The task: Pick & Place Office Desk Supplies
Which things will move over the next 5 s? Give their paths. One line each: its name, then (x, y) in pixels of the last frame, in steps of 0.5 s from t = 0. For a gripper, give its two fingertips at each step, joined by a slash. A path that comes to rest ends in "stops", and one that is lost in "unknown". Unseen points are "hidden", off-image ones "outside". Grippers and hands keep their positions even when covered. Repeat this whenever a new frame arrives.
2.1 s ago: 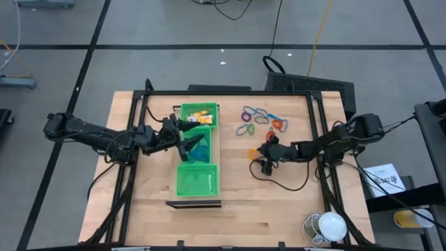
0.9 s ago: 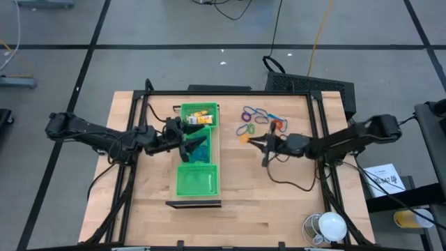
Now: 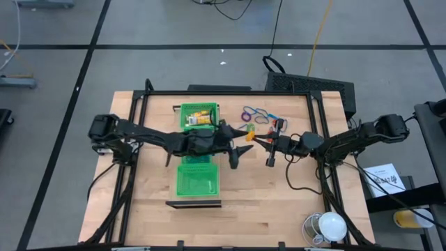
yellow coil hair tie: (249, 137) (249, 135) (238, 139) (217, 162) (203, 174) (198, 177) stops
robot's left gripper: (248, 133)/(253, 146) (250, 130)/(253, 136) (243, 133)/(244, 134) (216, 170)/(216, 172) (205, 173)/(205, 175) (206, 168)/(206, 177) (192, 153)/(193, 166) (181, 136)/(183, 146) (181, 131)/(184, 140) stops
robot's right gripper: (252, 138)/(252, 137) (252, 139)/(252, 138) (251, 142)/(253, 135) (251, 143)/(253, 134) (251, 143)/(253, 134) (251, 144)/(253, 134) (251, 132)/(255, 124) (259, 123)/(262, 117) (260, 126)/(263, 121) (264, 128)/(264, 127) (258, 118)/(258, 118)

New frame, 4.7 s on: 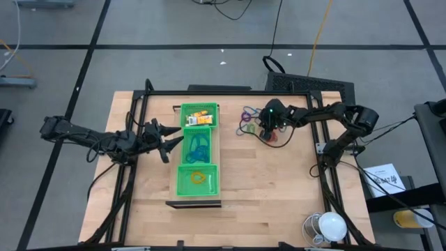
blue elastic band: (261, 120) (255, 117) (244, 129) (242, 144) (244, 150) (244, 156) (242, 156) (232, 156) (216, 150) (200, 144) (197, 145)
robot's left gripper: (181, 129)/(184, 137) (185, 128)/(188, 136) (190, 126)/(193, 134) (221, 139)/(223, 155) (242, 146)/(243, 161) (243, 143)/(244, 153) (245, 155)/(245, 155) (237, 150)/(237, 150) (211, 142)/(211, 142) (198, 138)/(198, 139) (196, 135)/(199, 142)
robot's right gripper: (264, 126)/(265, 126) (255, 116)/(255, 116) (246, 130)/(246, 130) (244, 146)/(244, 146) (246, 156)/(246, 156) (247, 159)/(247, 159) (247, 159)/(247, 159) (248, 162)/(247, 149) (256, 158)/(254, 142) stops

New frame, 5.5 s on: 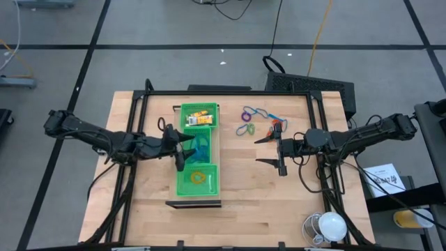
red coil hair tie: (271, 136) (271, 136) (271, 136) (271, 136) hidden hidden hidden hidden (252, 131) (249, 139) (247, 147)
robot's left gripper: (195, 137)/(199, 149) (193, 133)/(198, 144) (195, 137)/(199, 148) (188, 127)/(190, 140) (194, 133)/(198, 145) (195, 134)/(200, 146) (195, 132)/(200, 143) (195, 131)/(201, 143) (204, 129)/(209, 141) (225, 142)/(227, 155) (232, 140)/(234, 154)
robot's right gripper: (256, 159)/(255, 143) (256, 158)/(255, 143) (256, 158)/(255, 143) (255, 142)/(259, 129) (262, 138)/(268, 128) (266, 144)/(272, 135) (268, 145)/(271, 141) (264, 140)/(264, 139) (251, 136)/(251, 135) (245, 151)/(245, 150) (248, 161)/(247, 160)

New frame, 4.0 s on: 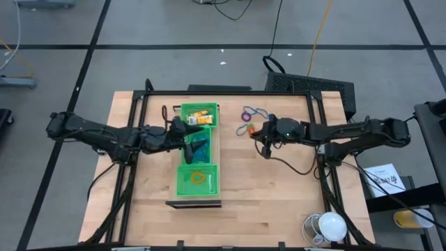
red coil hair tie: (252, 131) (249, 139) (247, 147) (245, 155) (244, 157) (243, 158) (228, 153) (205, 172) (200, 180) (204, 184) (203, 185)
robot's left gripper: (204, 129)/(209, 141) (225, 142)/(227, 155) (232, 140)/(234, 154) (245, 146)/(245, 161) (247, 150)/(247, 159) (247, 155)/(247, 157) (230, 156)/(230, 157) (204, 180)/(203, 182) (202, 176)/(202, 179) (203, 169)/(203, 179) (192, 155)/(191, 167)
robot's right gripper: (251, 136)/(251, 135) (245, 151)/(245, 150) (248, 161)/(247, 160) (248, 161)/(247, 160) (248, 162)/(247, 160) (248, 162)/(247, 160) (258, 162)/(254, 151) (264, 152)/(261, 143) stops

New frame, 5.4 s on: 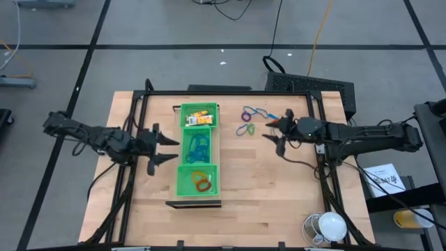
red coil hair tie: (277, 124) hidden hidden hidden hidden hidden (247, 131) (246, 154) (245, 160) (247, 154) (247, 150)
robot's left gripper: (180, 144)/(179, 155) (176, 131)/(179, 140) (177, 131)/(180, 140) (177, 131)/(180, 140) (177, 131)/(180, 140) (177, 132)/(180, 140) (177, 131)/(180, 140) (177, 131)/(180, 140) (180, 131)/(182, 140) (207, 145)/(208, 159) (240, 145)/(242, 163)
robot's right gripper: (263, 135)/(266, 127) (263, 129)/(268, 122) (272, 124)/(278, 120) (272, 127)/(278, 124) (272, 123)/(273, 123) (266, 117)/(266, 117) (246, 132)/(246, 131) (244, 155)/(244, 155) (245, 162)/(245, 161) (246, 155)/(245, 155) (245, 148)/(245, 148)

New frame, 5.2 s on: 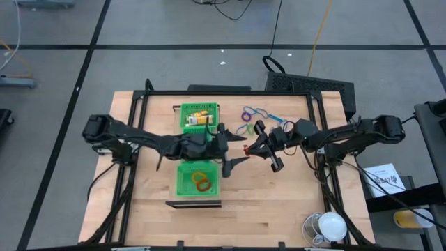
red coil hair tie: (246, 150) (245, 148) (245, 149) (236, 155) (223, 164) (209, 174) (205, 180) (207, 184) stops
robot's left gripper: (246, 140)/(249, 158) (249, 139)/(251, 153) (250, 147)/(251, 150) (247, 146)/(247, 148) (216, 174)/(216, 176) (208, 180)/(208, 183) (208, 173)/(208, 181) (204, 166)/(203, 181) (190, 149)/(188, 164) (183, 136)/(184, 150) (183, 136)/(184, 150)
robot's right gripper: (245, 150)/(245, 150) (245, 153)/(245, 152) (245, 153)/(244, 152) (252, 156)/(248, 146) (262, 153)/(258, 141) (262, 153)/(258, 141) (262, 153)/(258, 141) (262, 152)/(258, 141) (259, 142)/(261, 132) (271, 135)/(277, 129) (273, 142)/(279, 136)

